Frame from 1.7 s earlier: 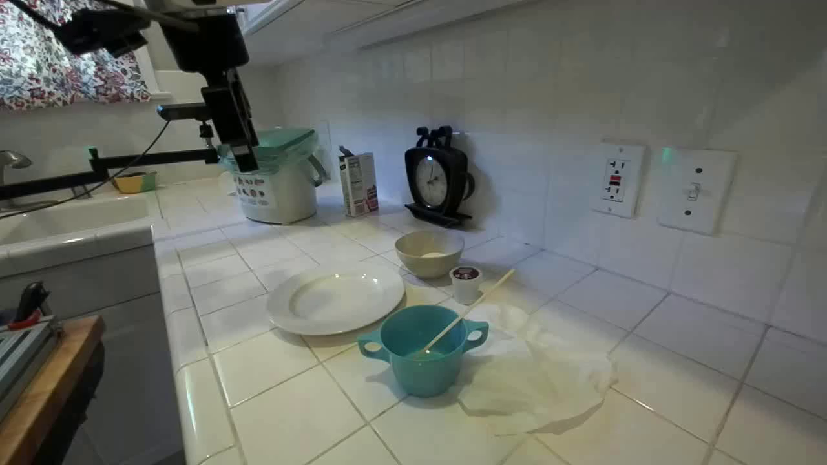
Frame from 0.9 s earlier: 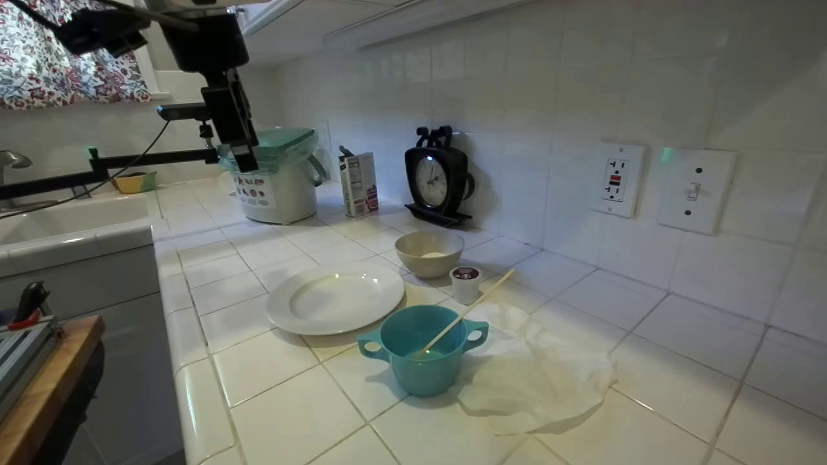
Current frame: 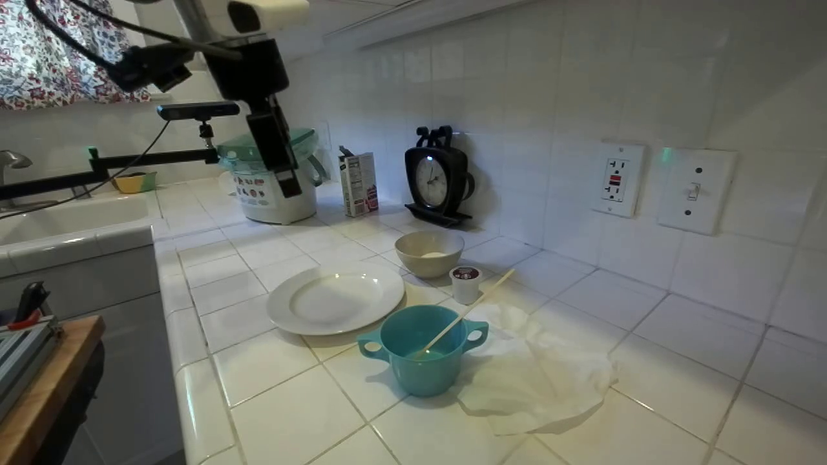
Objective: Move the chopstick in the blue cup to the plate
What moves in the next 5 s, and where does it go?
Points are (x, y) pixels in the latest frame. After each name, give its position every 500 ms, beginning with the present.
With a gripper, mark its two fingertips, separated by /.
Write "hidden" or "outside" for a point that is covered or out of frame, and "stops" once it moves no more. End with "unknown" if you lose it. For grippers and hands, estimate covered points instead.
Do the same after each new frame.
wooden chopstick: (465, 315) (465, 315) (465, 315) (465, 315) (465, 315) (465, 315) (465, 315) (462, 313) (463, 304) (465, 288) (447, 263)
gripper: (295, 195)/(292, 172) (364, 213)/(354, 190) (430, 246)/(409, 224) (479, 266)/(450, 242) (499, 278)/(469, 252) (508, 288)/(480, 264) (508, 292)/(490, 275) (506, 285)/(502, 281) (506, 284)/(504, 282) (516, 264)/(514, 262) (514, 220)/(512, 218)

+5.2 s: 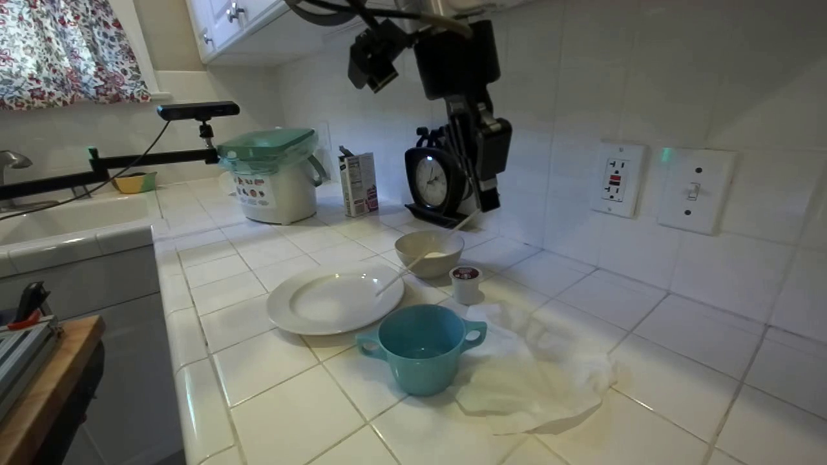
wooden chopstick: (432, 249) (384, 237) (368, 244) (354, 253) (347, 263) (353, 276) (350, 284) (349, 288) (352, 299) stops
gripper: (492, 210)/(489, 209) (441, 207)/(440, 206) (408, 226)/(408, 225) (392, 247)/(393, 245) (392, 262)/(394, 261) (400, 285)/(401, 283) (397, 299)/(398, 297) (393, 306)/(397, 301) (397, 301)/(414, 278) (376, 253)/(392, 225) (350, 197)/(356, 176)

